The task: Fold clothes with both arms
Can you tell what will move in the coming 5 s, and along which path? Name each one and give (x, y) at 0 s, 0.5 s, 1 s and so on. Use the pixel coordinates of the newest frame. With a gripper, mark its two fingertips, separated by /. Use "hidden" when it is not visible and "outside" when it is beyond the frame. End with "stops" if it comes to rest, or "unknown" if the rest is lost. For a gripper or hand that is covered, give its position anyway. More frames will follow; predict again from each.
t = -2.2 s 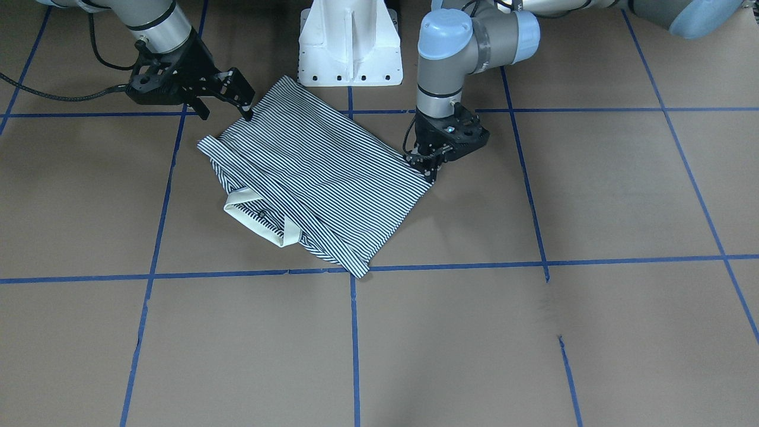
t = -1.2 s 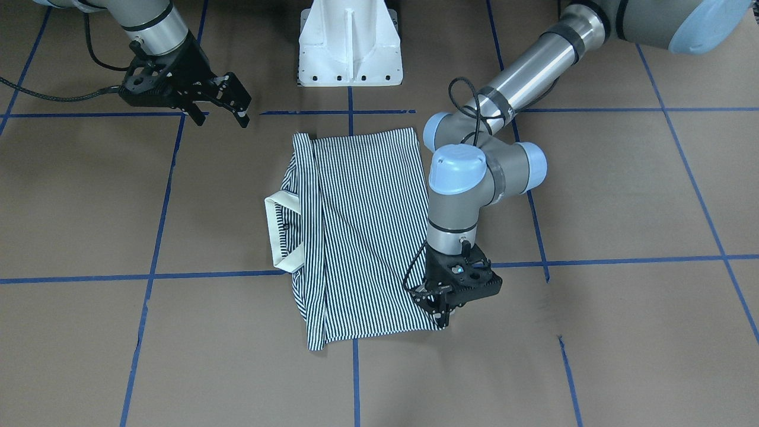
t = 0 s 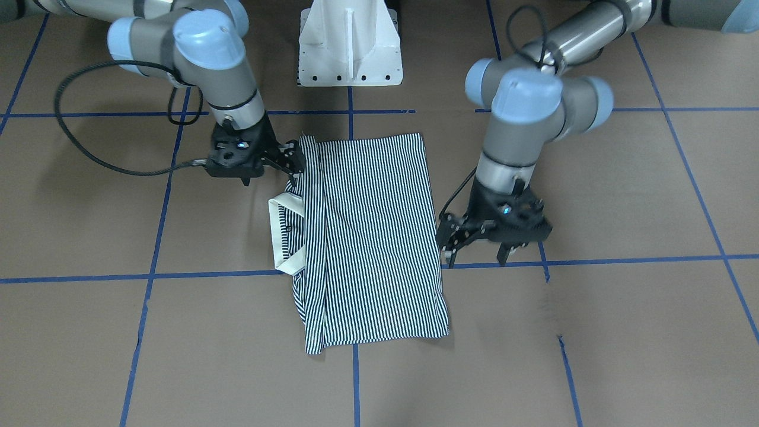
robot's left gripper: (498, 262)/(451, 263) (497, 206)/(449, 204) (493, 197)/(447, 195) (497, 197)/(450, 195) (495, 196)/(449, 195) (486, 193)/(441, 191) stops
robot's right gripper: (296, 185)/(253, 185) (327, 177)/(286, 179) (330, 170)/(292, 173) (319, 170)/(281, 173) (300, 174)/(261, 177) (270, 168)/(229, 171) (314, 170)/(274, 177) (322, 173)/(284, 180) (313, 175)/(275, 182) (299, 183)/(260, 189) (263, 184)/(220, 190)

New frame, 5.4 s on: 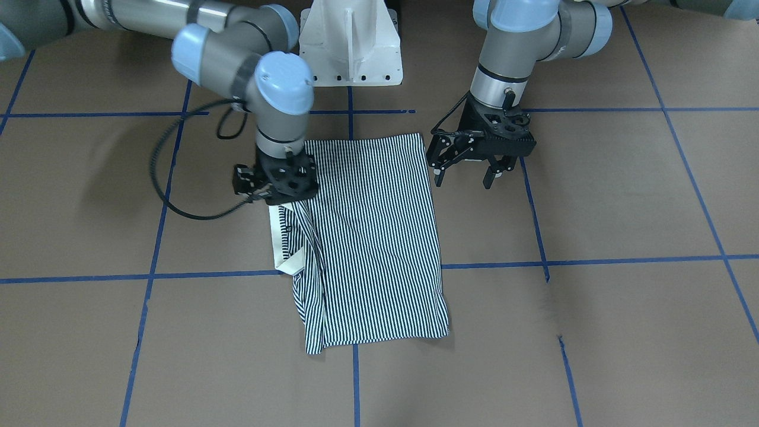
striped shirt with white collar: (365, 242) (365, 242) (365, 242) (363, 243) (358, 244) (352, 246) stops
robot's left gripper: (484, 188)/(438, 185) (483, 185)/(438, 182) (483, 185)/(438, 182) (482, 185)/(437, 182) (483, 185)/(438, 182) (470, 178)/(429, 180) (426, 133)/(395, 147) (418, 131)/(389, 147) (417, 133)/(389, 149) (414, 136)/(389, 150) (408, 145)/(396, 152)
robot's right gripper: (296, 194)/(254, 201) (322, 222)/(281, 231) (309, 229)/(269, 238) (250, 248)/(205, 258) (261, 257)/(214, 269) (308, 245)/(261, 258) (291, 203)/(244, 210) (290, 197)/(243, 204) stops

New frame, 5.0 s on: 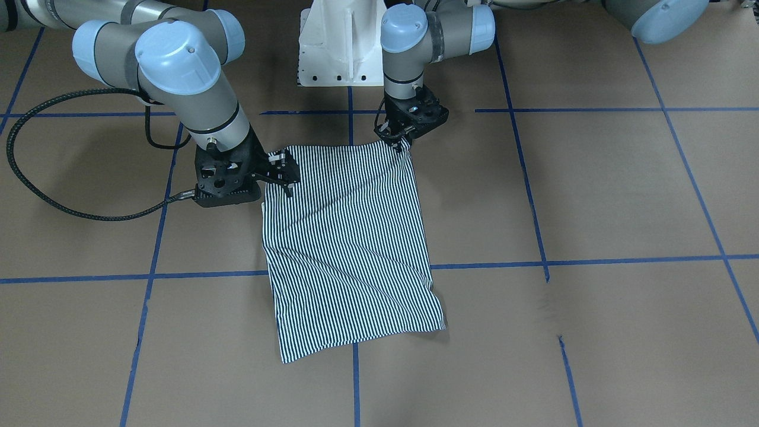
striped shirt with white collar: (350, 247) (350, 247) (353, 242) (354, 241) (354, 240) (355, 239) (355, 239) (355, 239) (355, 236) (357, 227) (360, 206)
robot's left gripper: (408, 145)/(396, 152) (401, 147)/(400, 147) (410, 135)/(409, 135) (412, 132)/(411, 132) (413, 133)/(411, 133) (412, 133)/(411, 133) (412, 133)/(411, 133) (412, 132)/(411, 133) (412, 133)/(411, 133) (405, 118)/(403, 119) (397, 91)/(396, 91)
robot's right gripper: (289, 194)/(242, 201) (288, 194)/(240, 201) (303, 183)/(259, 180) (331, 159)/(296, 144) (334, 151)/(305, 132) (326, 160)/(299, 140) (324, 164)/(298, 145) (314, 157)/(306, 150) (311, 152)/(310, 151) (318, 137)/(317, 136) (319, 106)/(317, 105)

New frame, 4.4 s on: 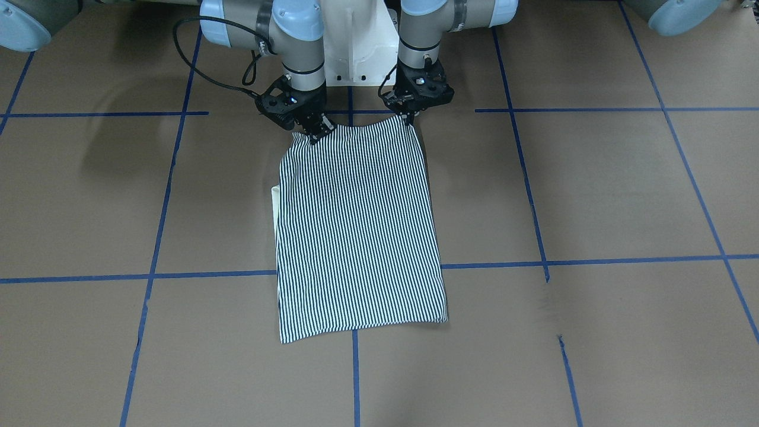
striped shirt with white collar: (357, 230) (359, 210) (362, 192) (363, 208) (365, 221) (367, 234) (368, 241) stops
robot's left gripper: (407, 123)/(406, 124) (397, 93)/(395, 93) (401, 98)/(400, 99) (409, 146)/(407, 146) (417, 171)/(416, 171) (436, 210)/(435, 210) (468, 256)/(452, 262) (495, 260)/(457, 271) (496, 247)/(456, 256) (536, 251)/(492, 258) (550, 250)/(505, 257)
robot's right gripper: (316, 142)/(315, 141) (319, 109)/(317, 108) (320, 113)/(318, 112) (325, 153)/(324, 152) (334, 188)/(333, 188) (343, 228)/(341, 227) (331, 288)/(319, 283) (329, 311)/(288, 297) (343, 280)/(296, 273) (390, 229)/(345, 232) (398, 244)/(357, 250)

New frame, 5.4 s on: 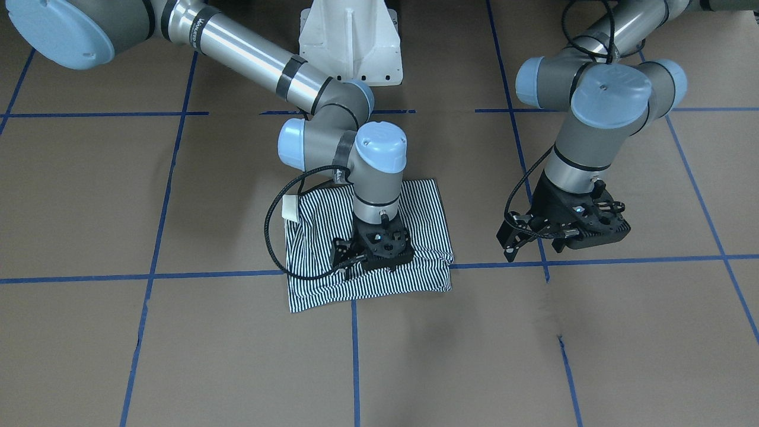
robot's left gripper: (554, 251)/(509, 259) (556, 251)/(511, 259) (599, 260)/(550, 264) outside/(714, 242) outside outside outside outside stops
robot's right gripper: (391, 270)/(350, 278) (384, 306)/(338, 315) (282, 325)/(225, 338) (11, 300)/outside outside outside outside outside outside outside outside

